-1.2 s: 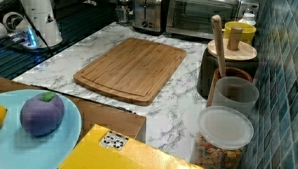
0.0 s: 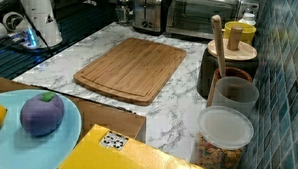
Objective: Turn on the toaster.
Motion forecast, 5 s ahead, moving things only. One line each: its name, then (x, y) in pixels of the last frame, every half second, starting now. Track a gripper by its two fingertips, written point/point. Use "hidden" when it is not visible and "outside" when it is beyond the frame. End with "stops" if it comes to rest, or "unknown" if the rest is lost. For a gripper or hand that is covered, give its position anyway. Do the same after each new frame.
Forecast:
black toaster lever: (143, 6) (143, 6) (143, 6) (143, 6) (143, 6) (143, 6) (143, 6) (143, 6) (143, 6) (143, 12) (143, 14)
robot gripper: outside outside outside outside outside outside outside outside (138, 7)/(141, 7) (140, 16)/(143, 18) (143, 22)/(145, 24)

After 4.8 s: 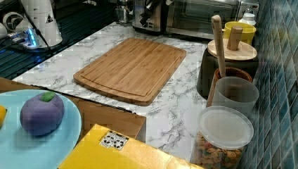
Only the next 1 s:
black toaster lever: (143, 15) (143, 11) (143, 7)
robot gripper: (141, 22)/(144, 24) (145, 23)/(148, 25) (148, 23)/(151, 25)

